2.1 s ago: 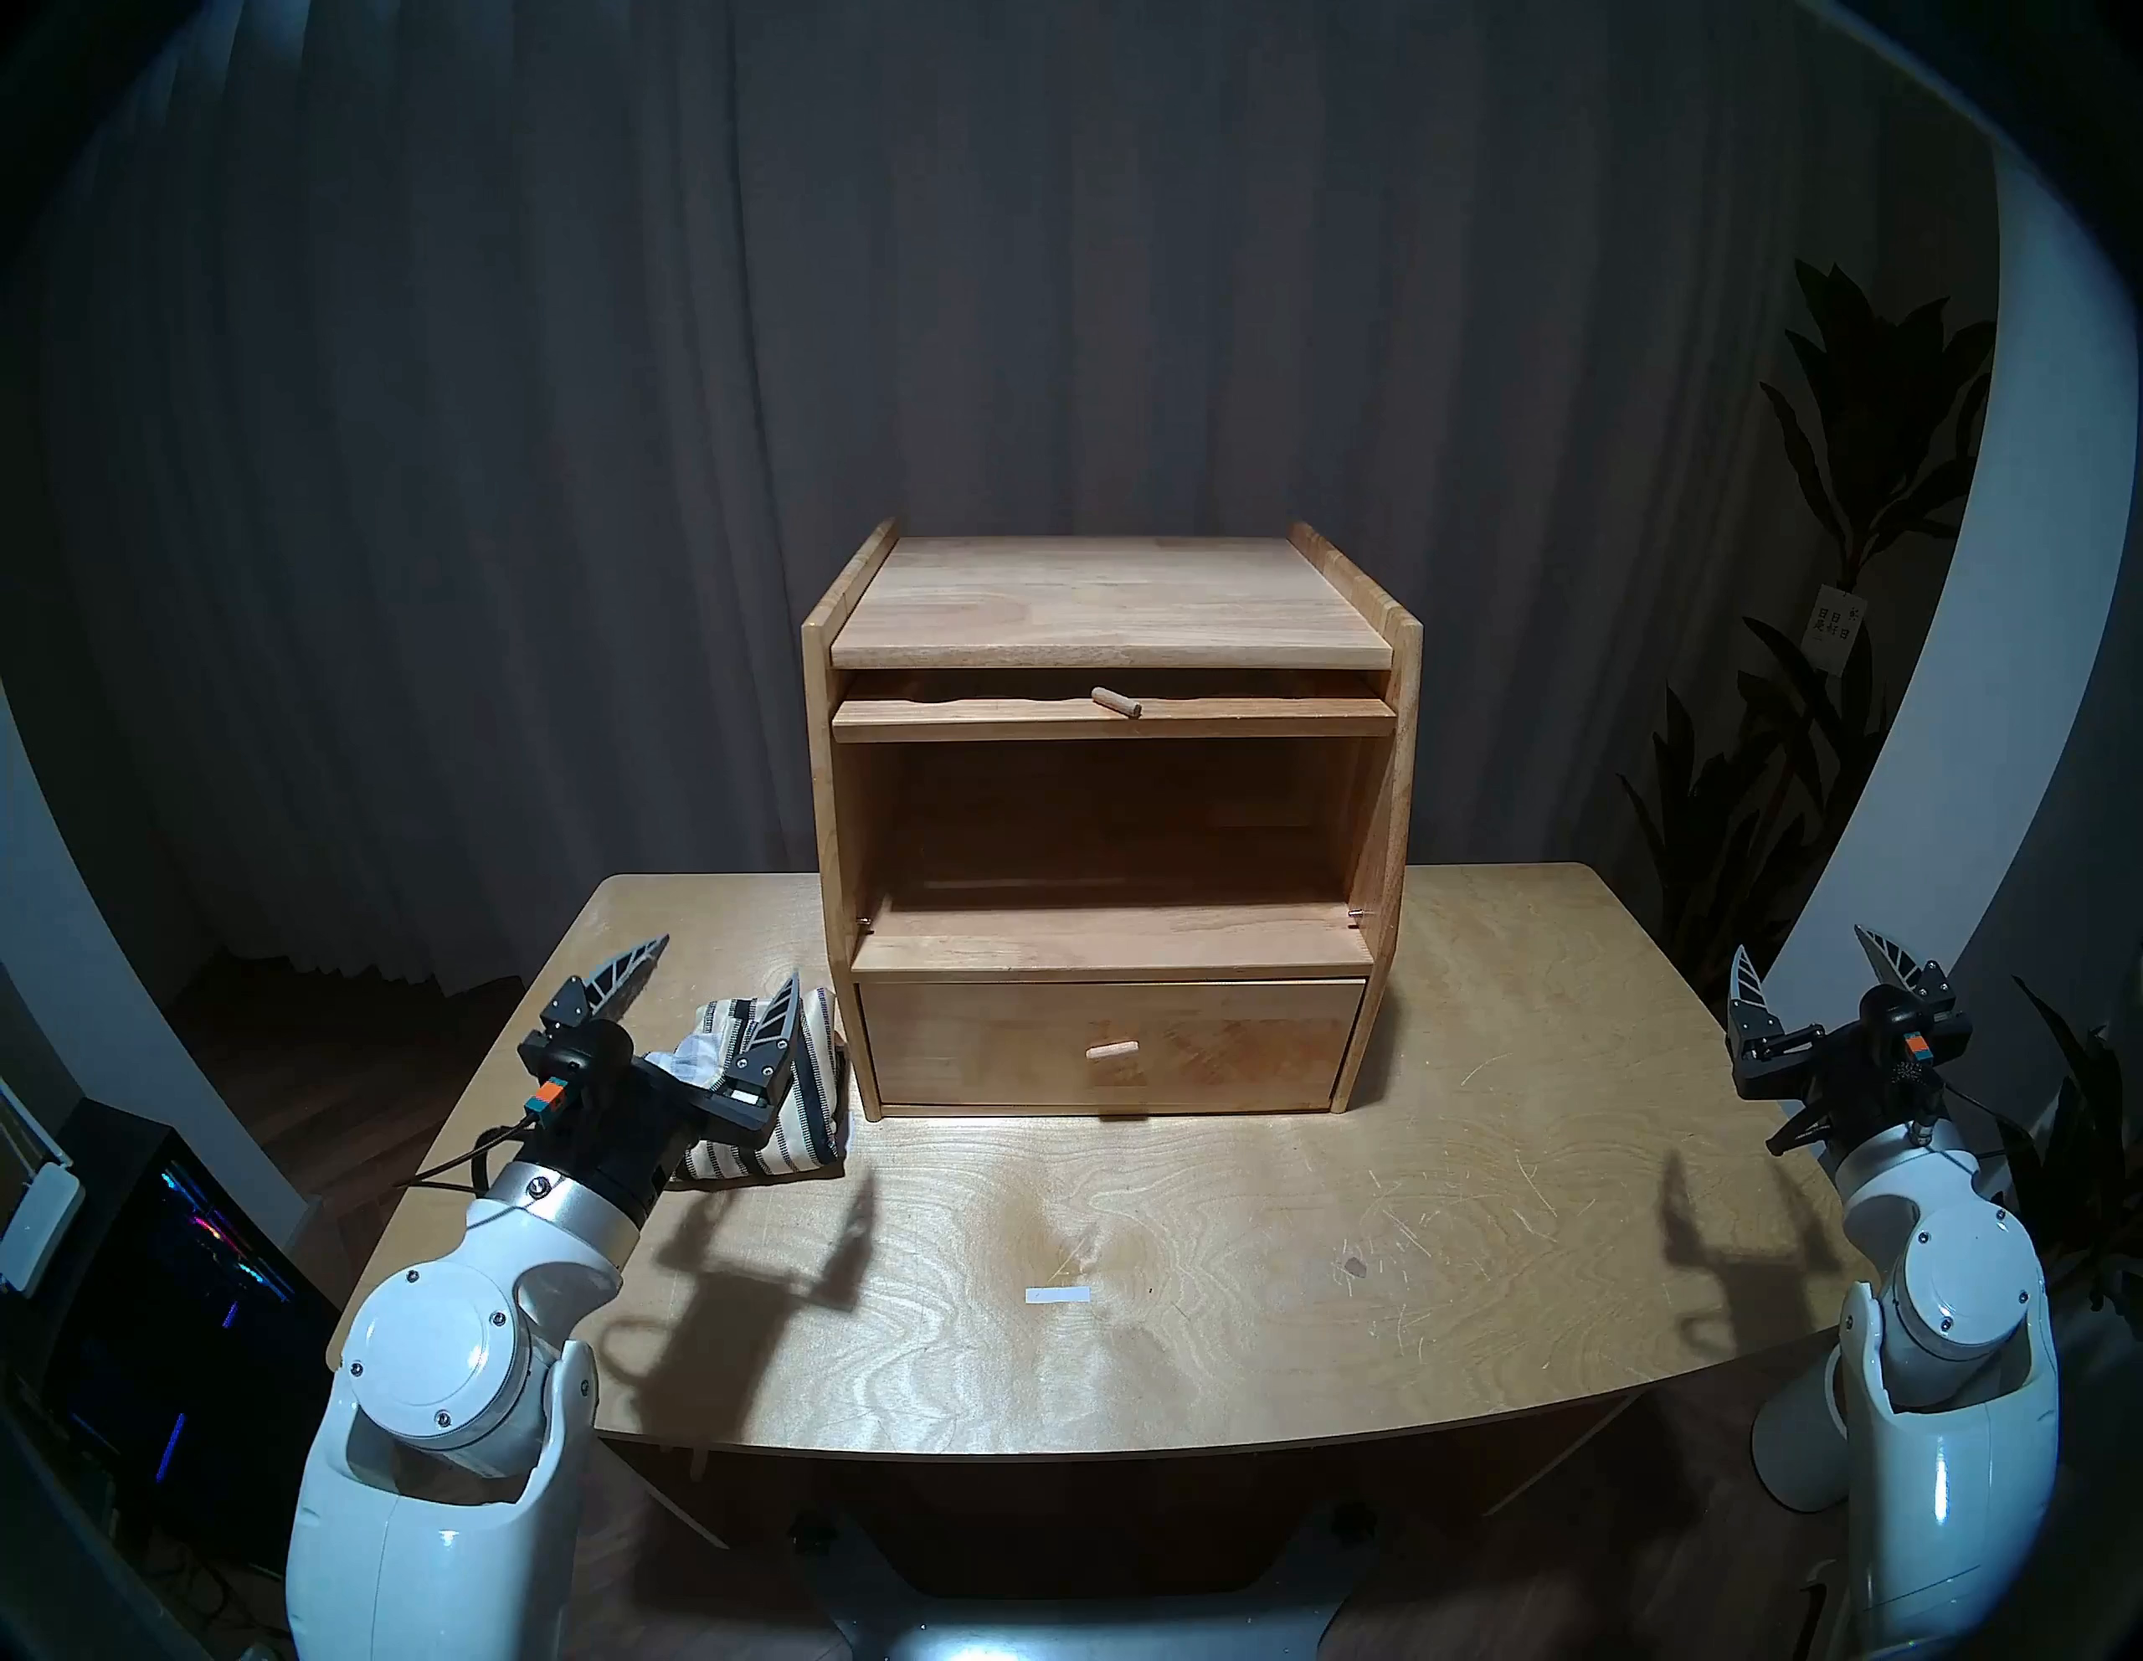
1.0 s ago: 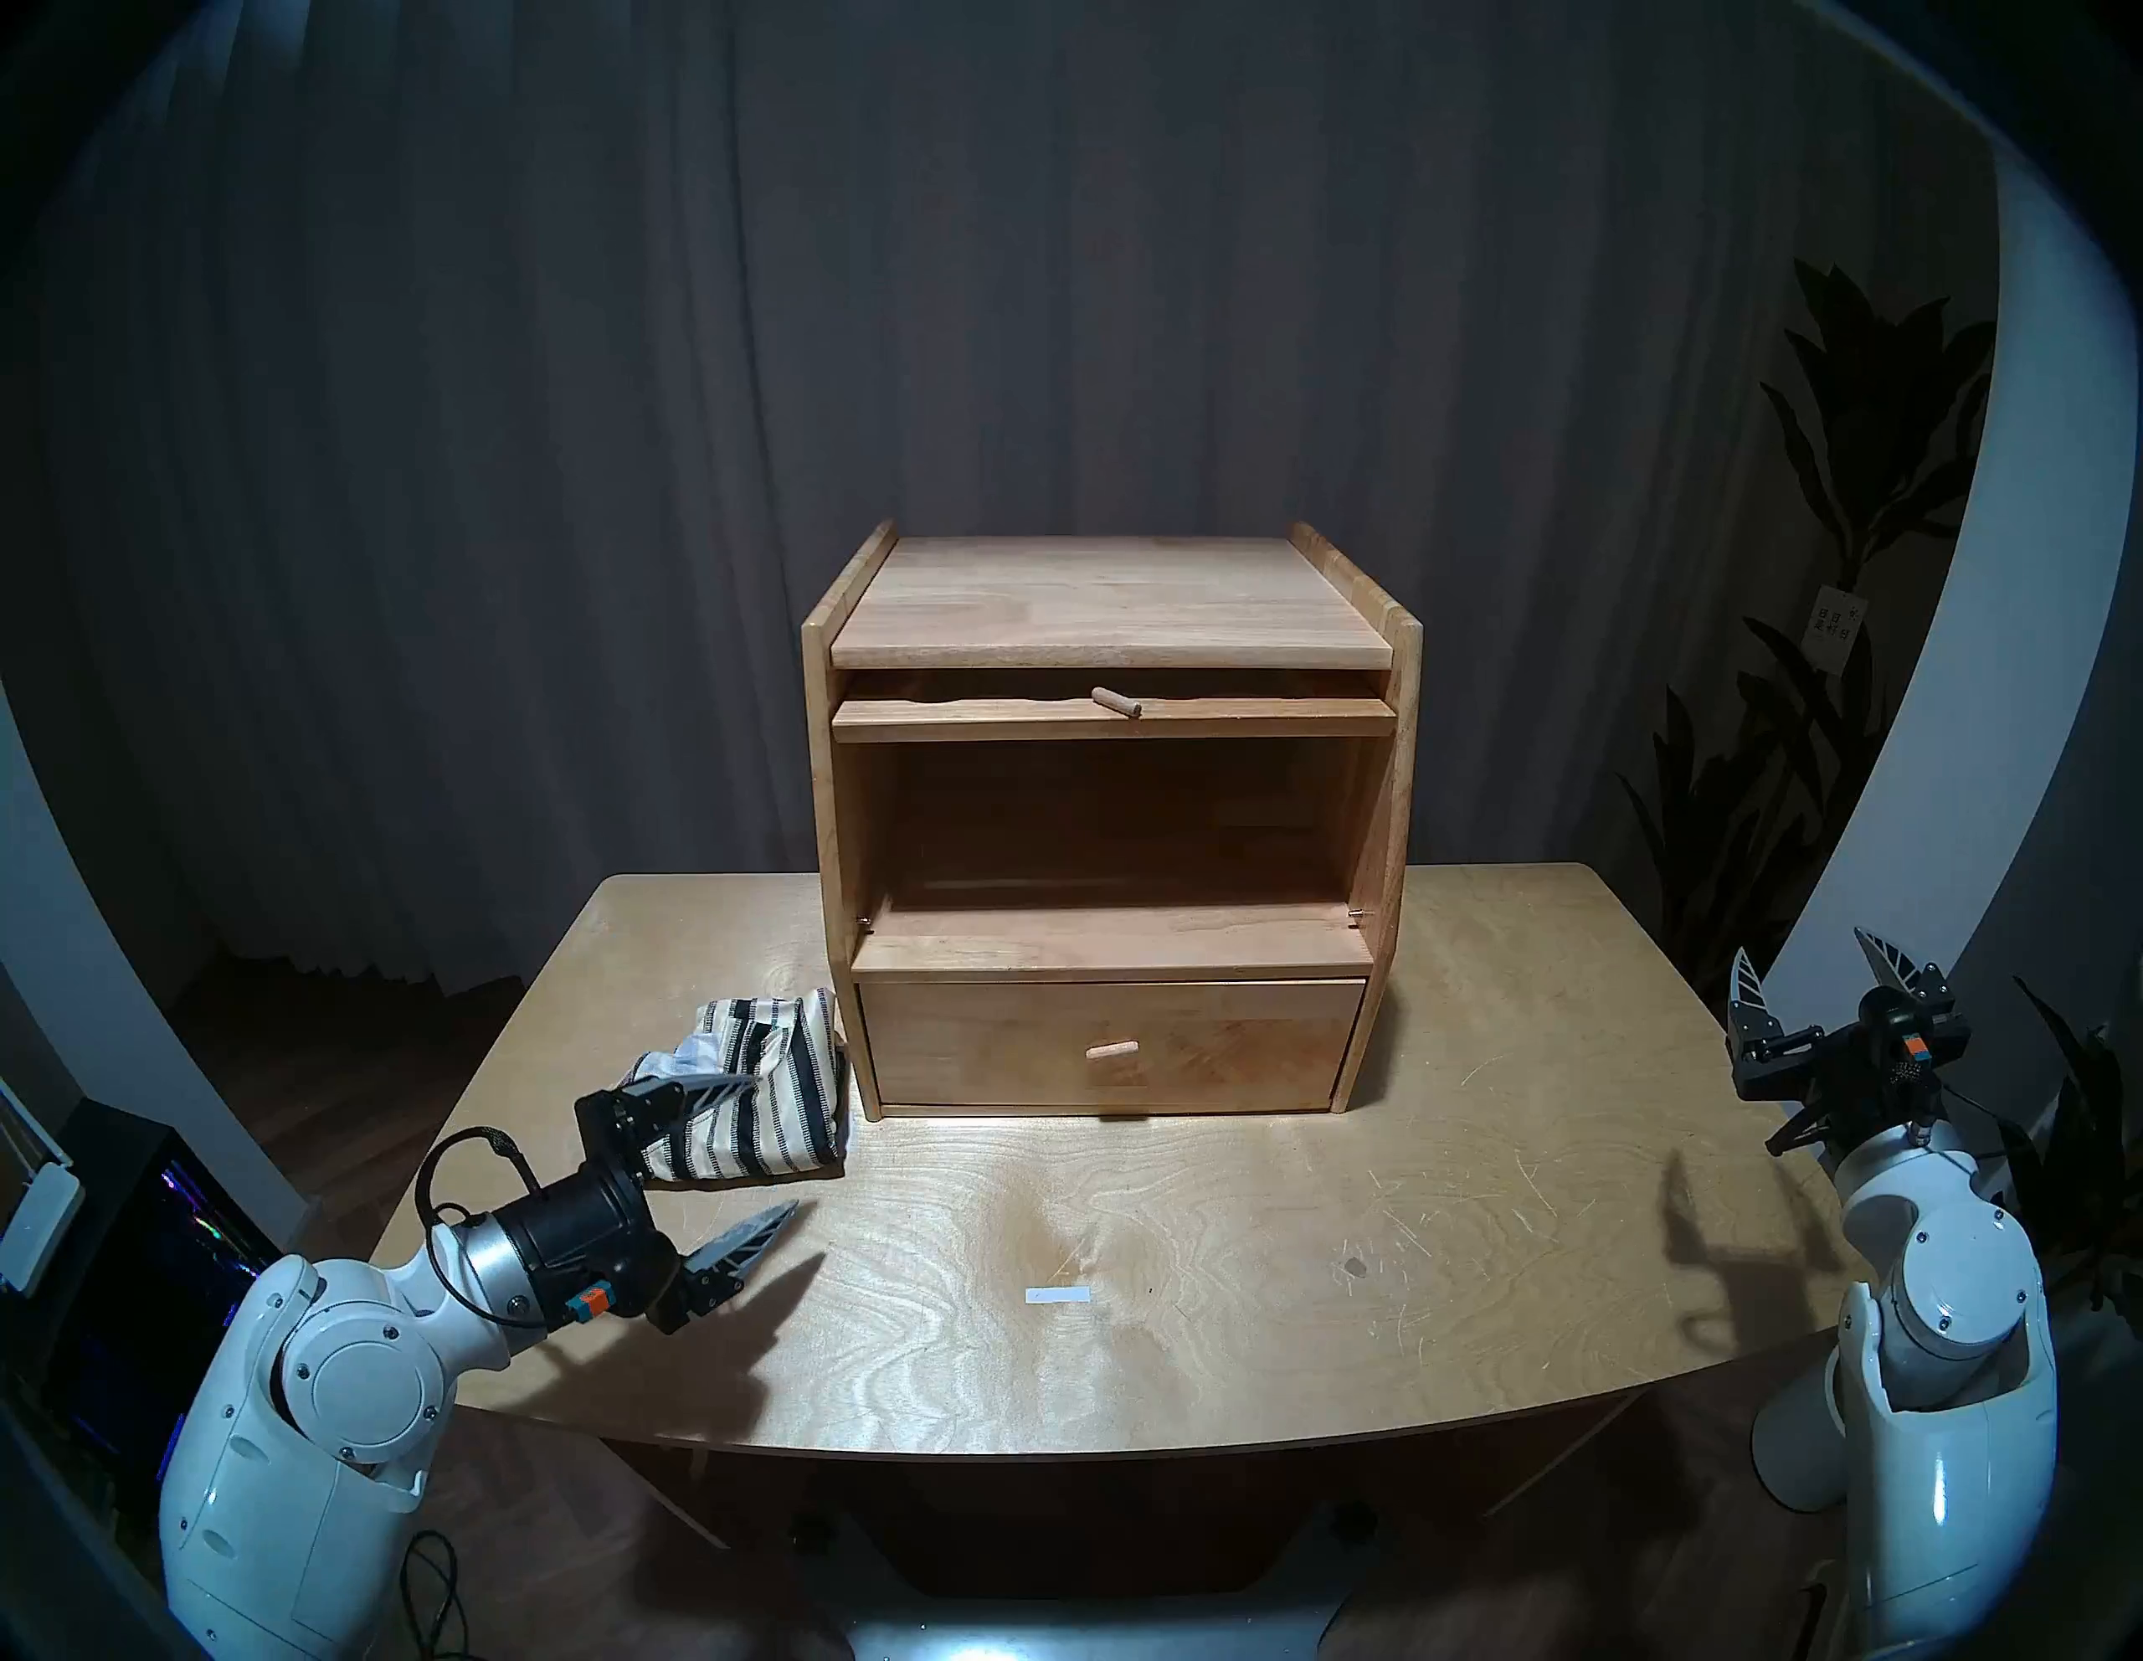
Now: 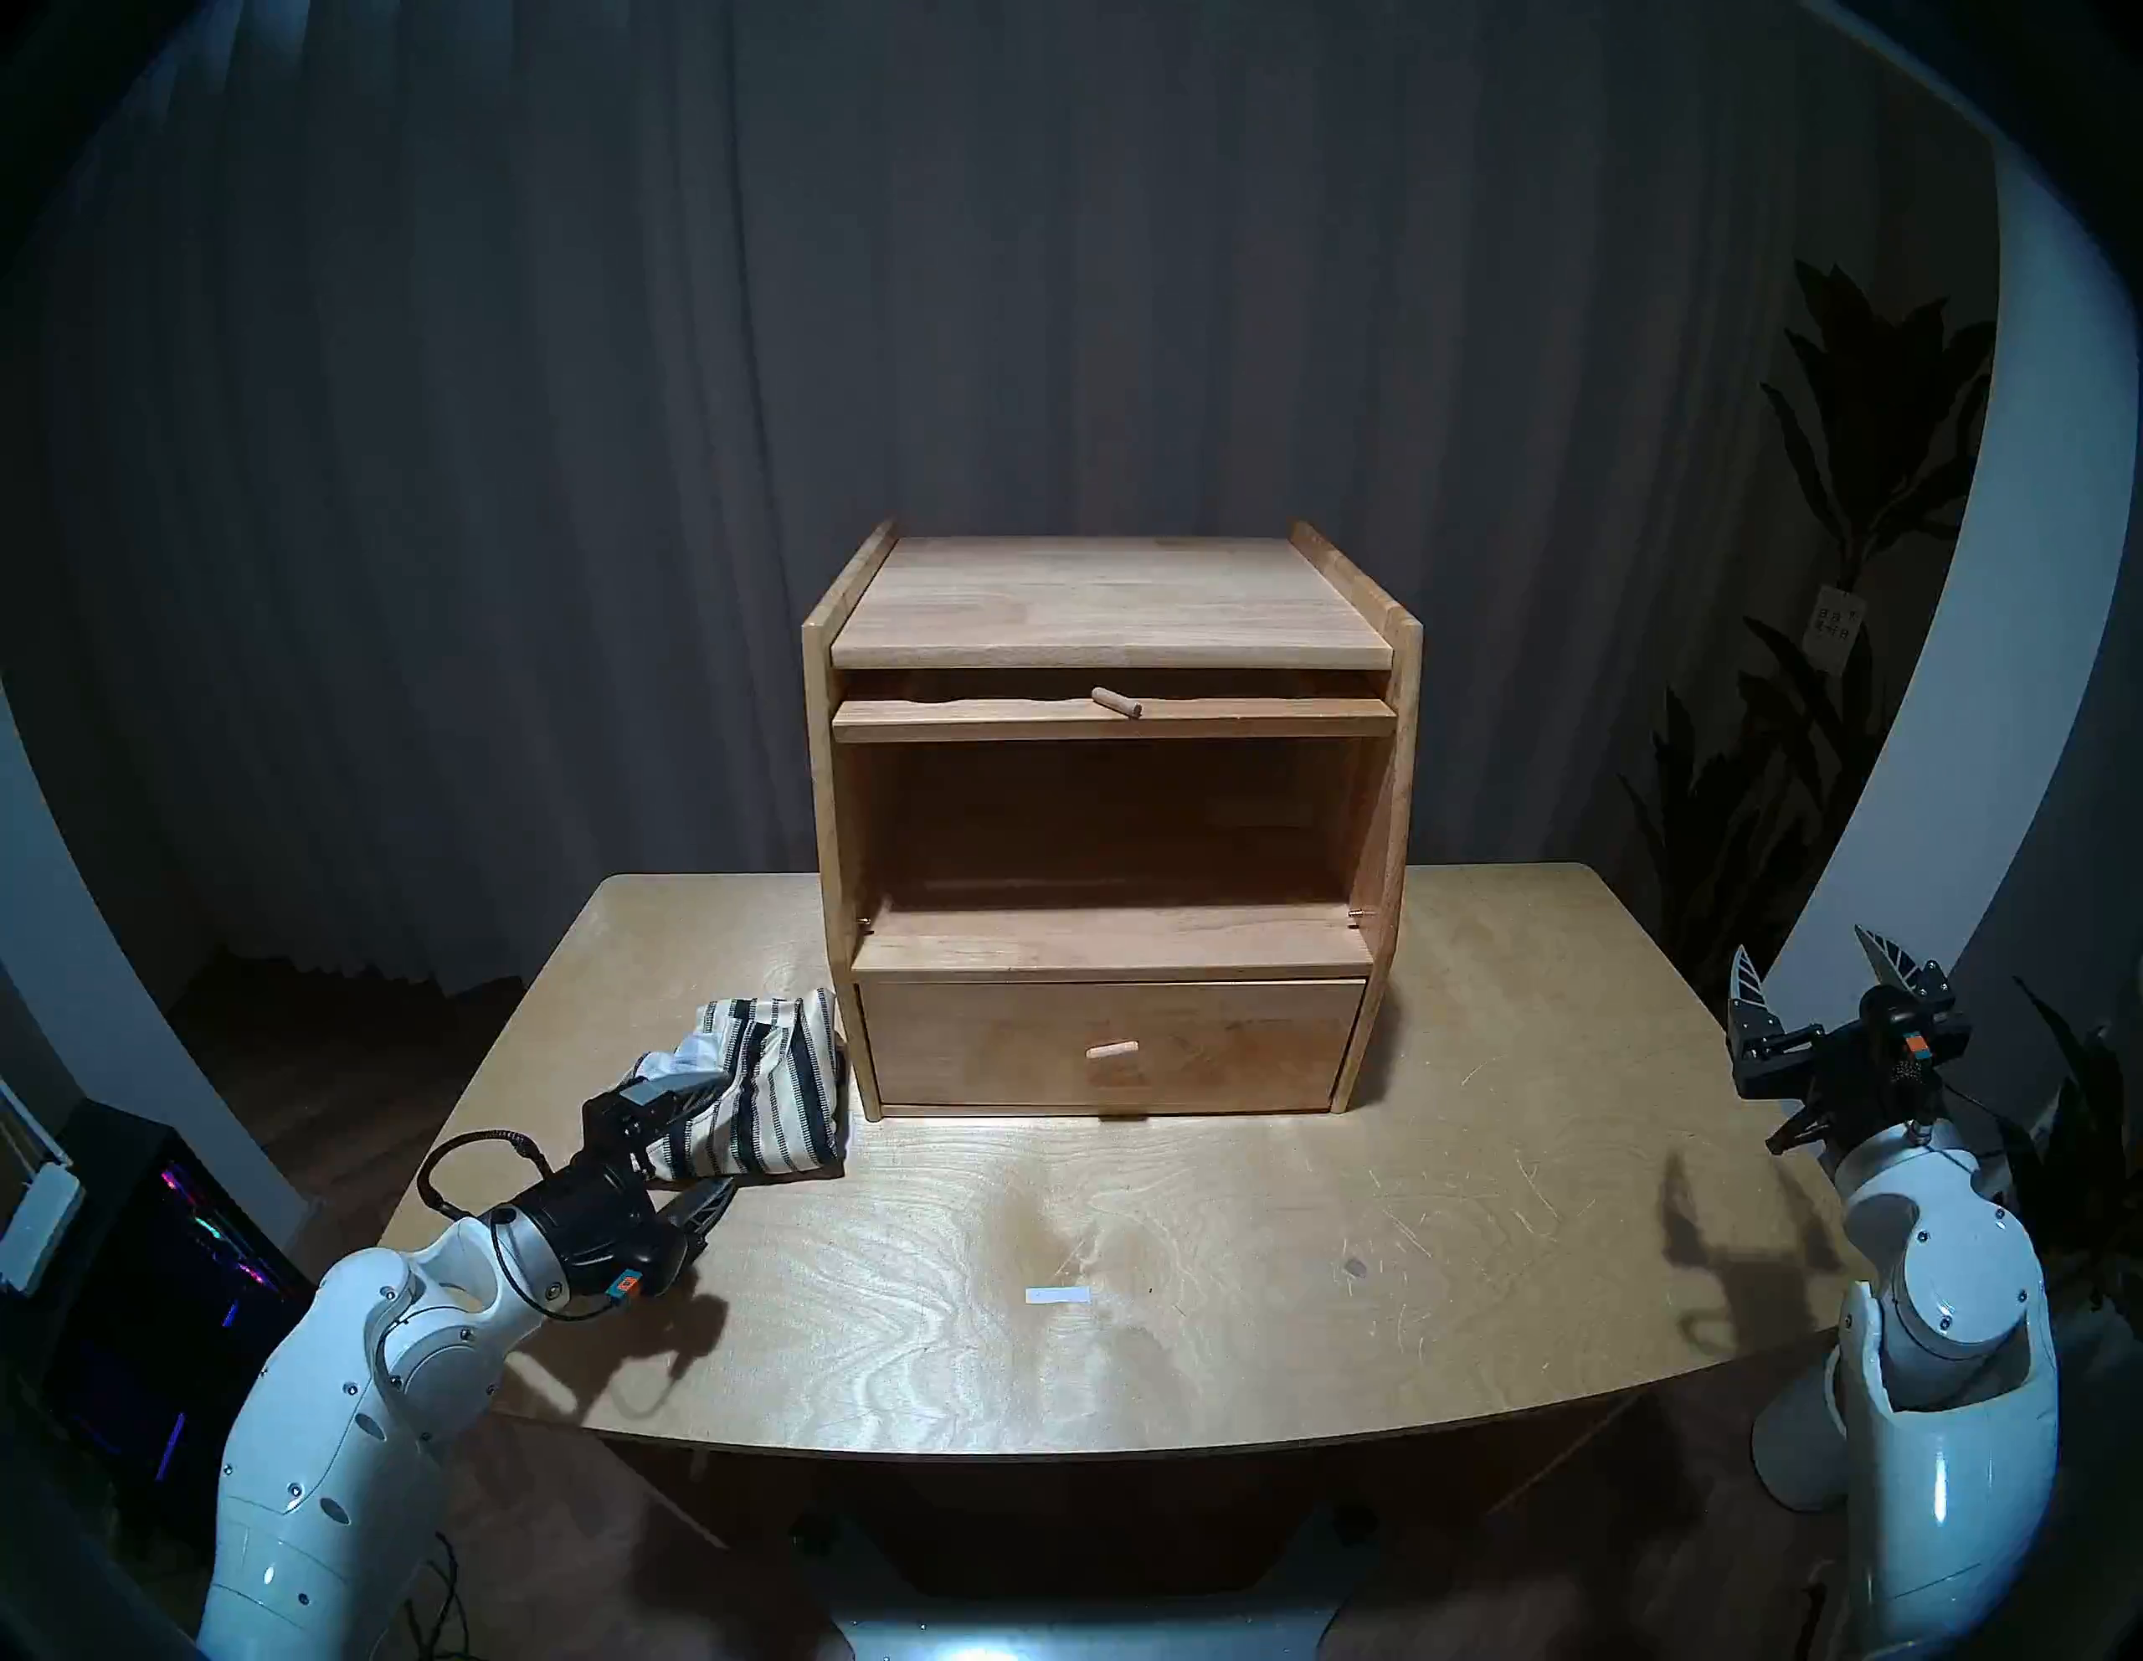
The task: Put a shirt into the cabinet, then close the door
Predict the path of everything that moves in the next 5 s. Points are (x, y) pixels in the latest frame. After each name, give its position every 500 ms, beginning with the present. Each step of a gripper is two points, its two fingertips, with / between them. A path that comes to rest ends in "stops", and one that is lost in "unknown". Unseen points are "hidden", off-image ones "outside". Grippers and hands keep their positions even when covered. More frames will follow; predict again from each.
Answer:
striped shirt: (747, 1088) (752, 1067) (741, 1033) (732, 965) (822, 940) (1031, 938) (1108, 894) (1117, 889) (1108, 877) (1095, 864) (1085, 857)
robot's left gripper: (729, 1079)/(740, 1163) (758, 1116)/(759, 1120) (723, 988)/(725, 990) (649, 914)/(653, 915) (755, 887)/(760, 889) (984, 846)/(988, 849) (1070, 808)/(1074, 810) (1080, 802)/(1083, 803) (1049, 814)/(1053, 816) (1031, 771)/(1035, 772) (1049, 777)/(1052, 778)

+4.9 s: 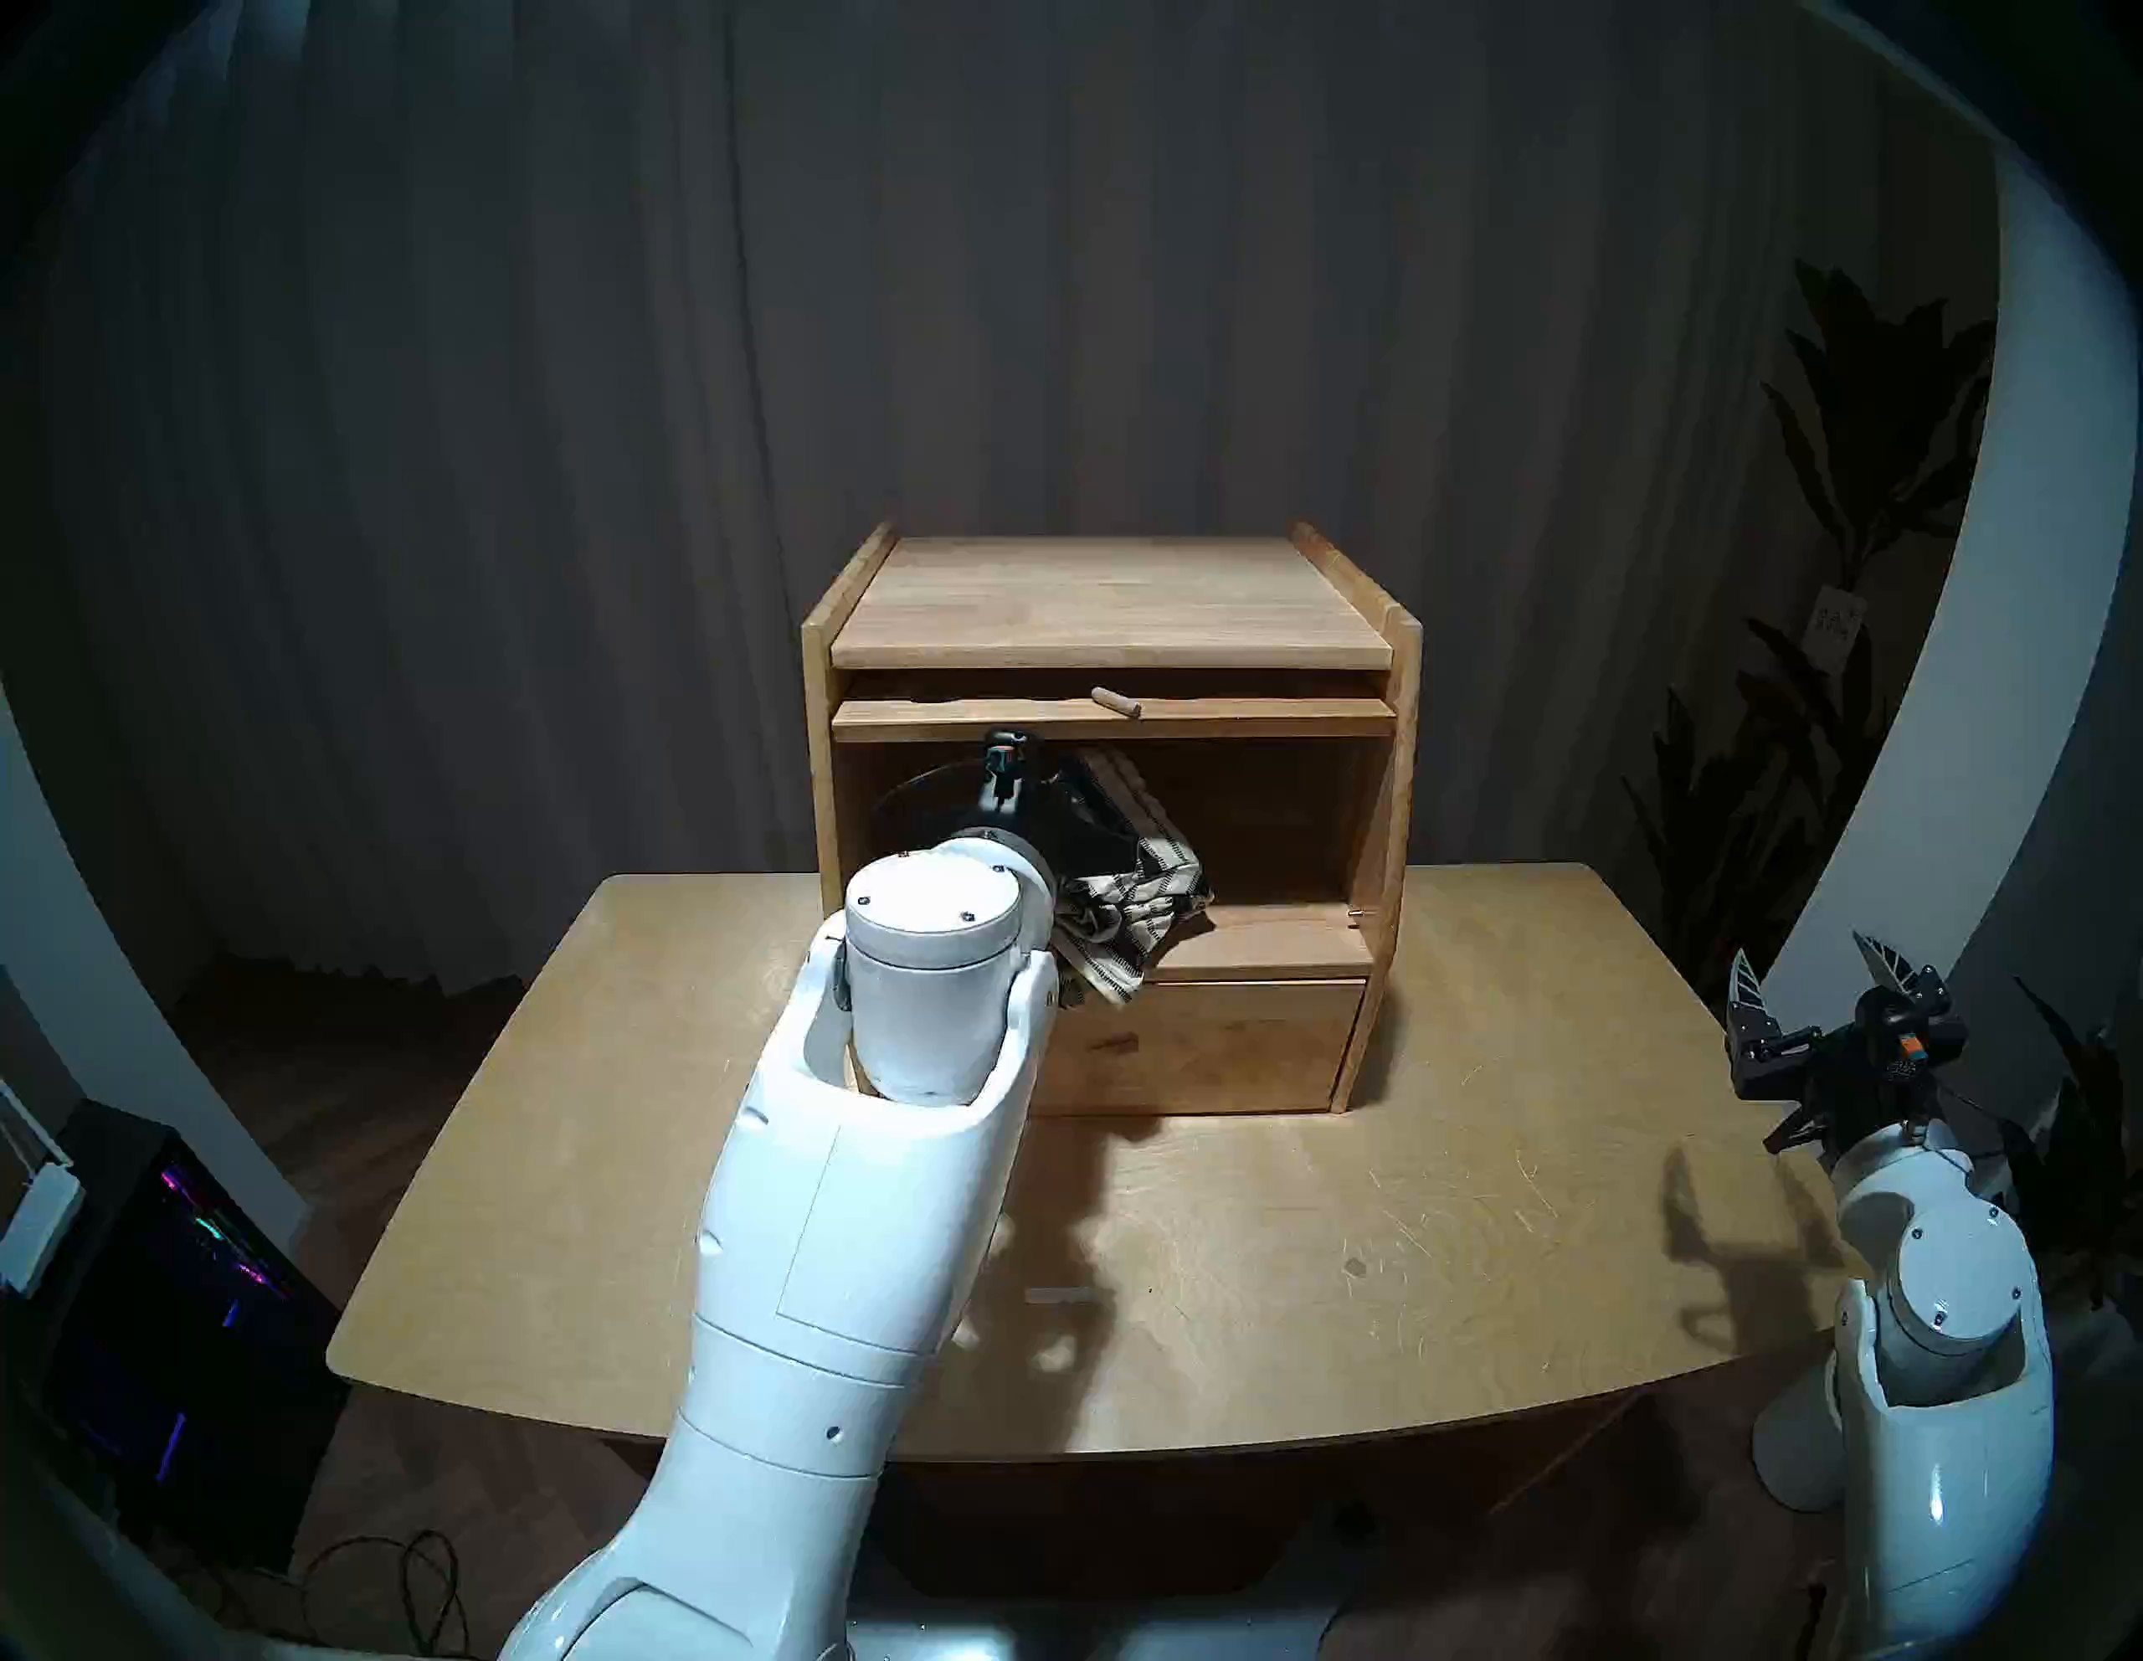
striped shirt: (1092, 861) (1058, 841) (1099, 858) (1159, 884) (1093, 849) (1059, 850) (1061, 832) (1061, 824) (1061, 817) (1058, 827) (1044, 835)
robot's left gripper: (1054, 785)/(1056, 785) (1012, 729)/(1015, 729) (1044, 757)/(1048, 757) (1137, 820)/(1141, 821) (1066, 755)/(1069, 756) (1066, 812)/(1069, 813) (1068, 755)/(1071, 755) (1054, 742)/(1057, 742) (1088, 732)/(1091, 732) (1039, 778)/(1131, 804) (916, 767)/(1017, 788)

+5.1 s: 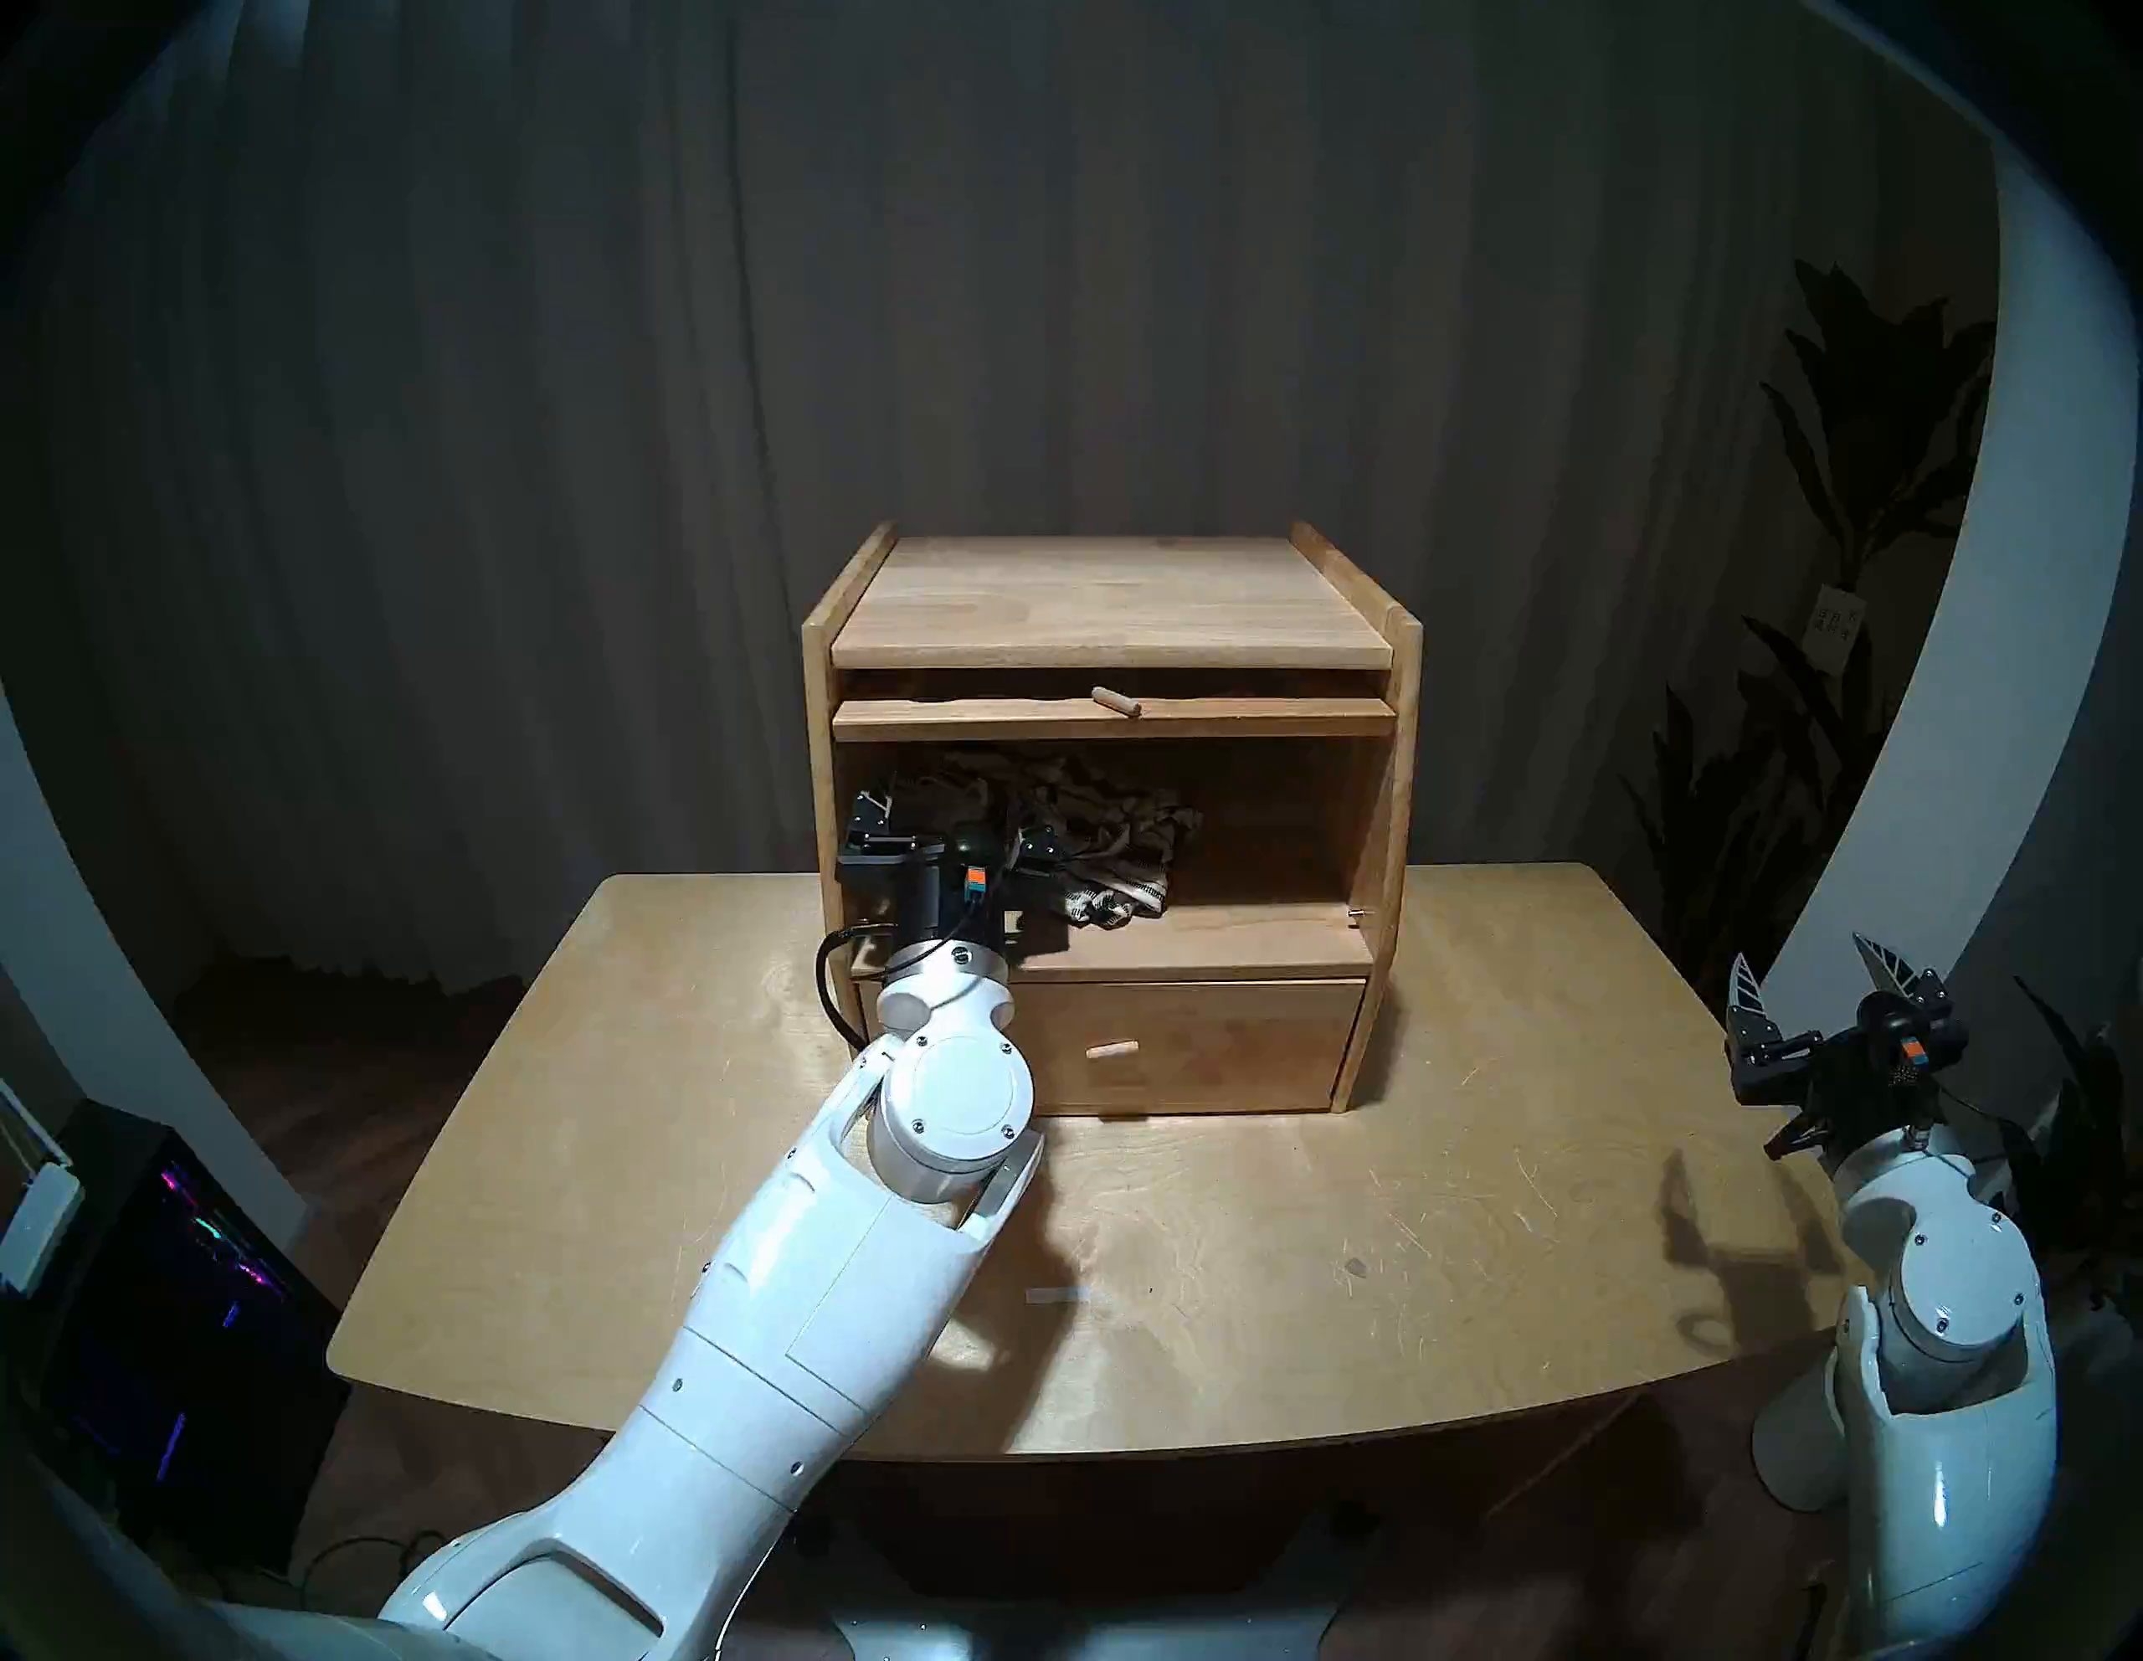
robot's left gripper: (904, 759)/(1008, 779) (893, 829)/(1000, 851) (870, 882)/(982, 914) (771, 781)/(902, 811) (561, 755)/(702, 772) (514, 888)/(628, 901) (544, 824)/(654, 842) (551, 816)/(660, 836) stops
robot's right gripper: (1857, 938)/(1743, 957) (1857, 943)/(1745, 961) (1857, 946)/(1745, 963) (1857, 948)/(1745, 965) (1857, 942)/(1744, 959) (1857, 933)/(1743, 951) (1848, 882)/(1732, 923) (1673, 758)/(1578, 845) (1492, 739)/(1434, 848) (1428, 708)/(1368, 817) (1448, 711)/(1388, 801)

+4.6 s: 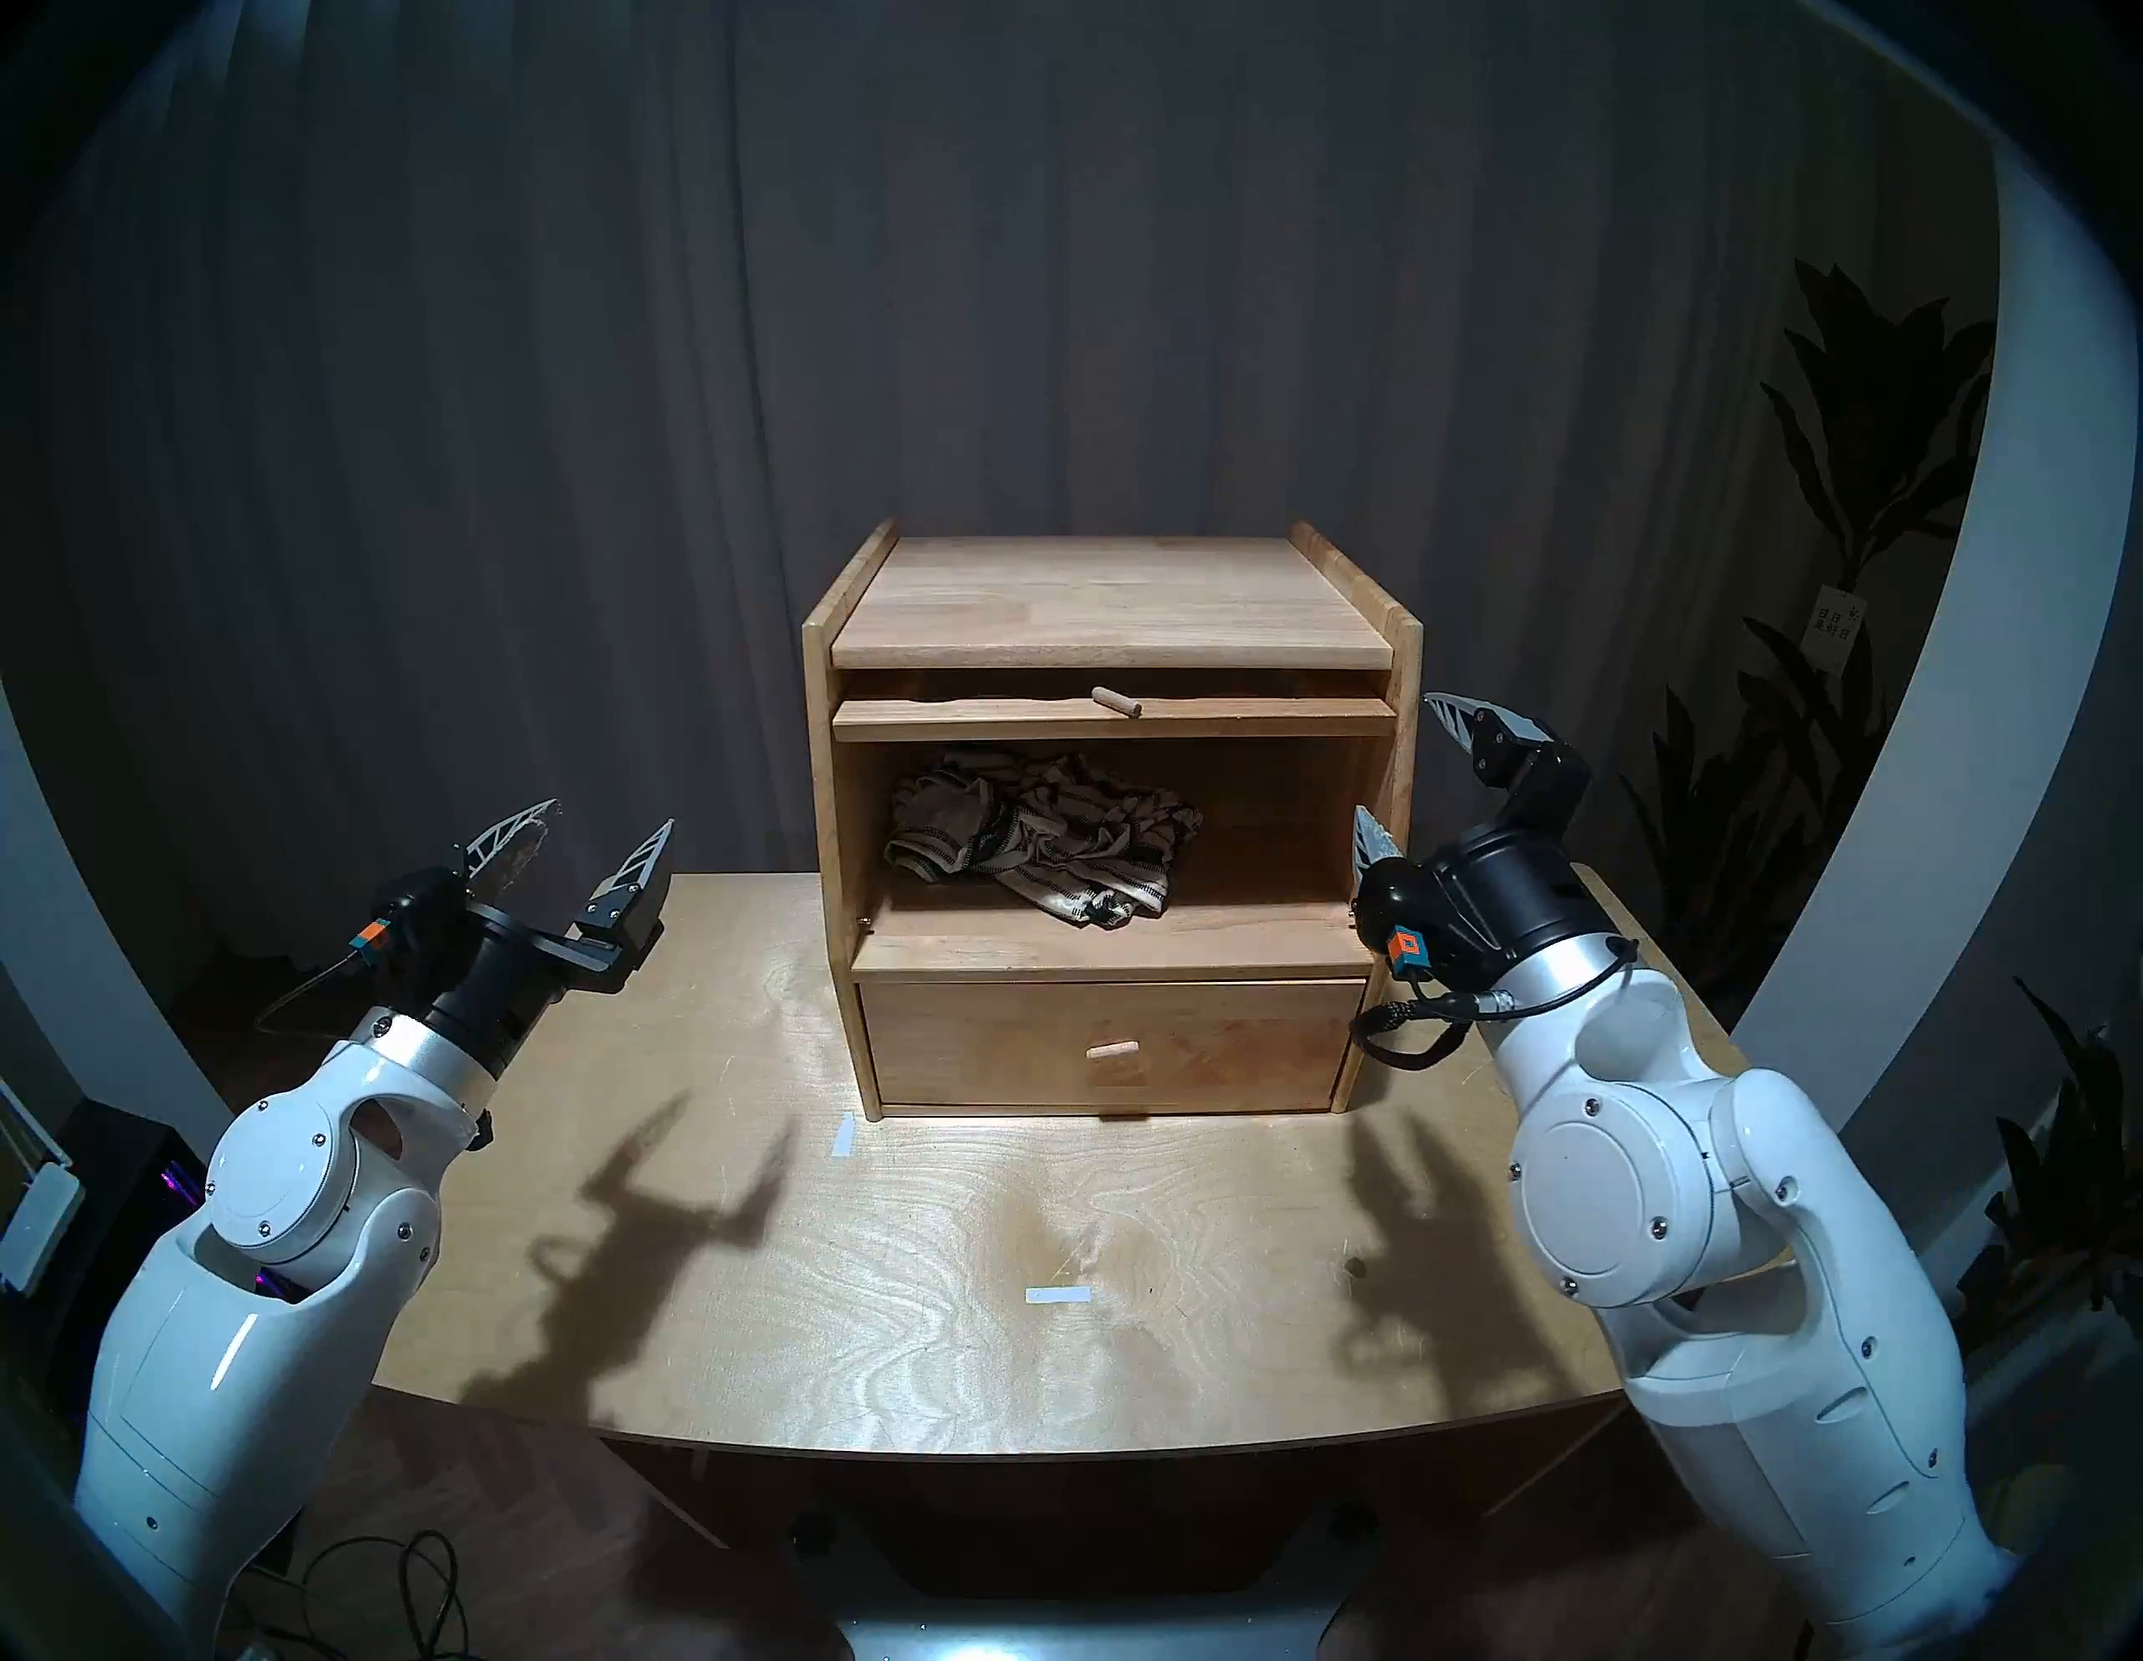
robot's right gripper: (1431, 700)/(1364, 807) (1435, 704)/(1380, 793) (1313, 681)/(1270, 772) (1283, 678)/(1239, 770) (1236, 695)/(1203, 784) (1216, 674)/(1191, 763) (1202, 669)/(1184, 757) (1196, 676)/(1191, 698) (1203, 691)/(1199, 705) (1205, 696)/(1201, 709) (1225, 714)/(1221, 727)

